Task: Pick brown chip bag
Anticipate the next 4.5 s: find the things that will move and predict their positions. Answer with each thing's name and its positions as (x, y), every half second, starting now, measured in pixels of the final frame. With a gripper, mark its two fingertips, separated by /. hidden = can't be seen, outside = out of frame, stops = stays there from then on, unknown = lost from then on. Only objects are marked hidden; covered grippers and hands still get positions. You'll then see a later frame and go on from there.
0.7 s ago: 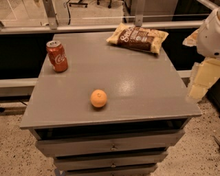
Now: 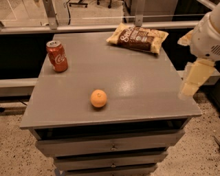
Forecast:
brown chip bag: (137, 39) (137, 39) (137, 39) (137, 39) (137, 39) (137, 39) (137, 39) (134, 37) (129, 35) (126, 33)
robot gripper with yellow fingers: (183, 97)/(179, 42) (165, 85)/(166, 37) (154, 74)/(159, 32) (147, 63)/(155, 29) (140, 53)/(152, 25) (139, 51)/(149, 27) (139, 51)/(149, 29) (139, 43)/(144, 30) (136, 37)/(140, 28) (134, 34)/(138, 26)

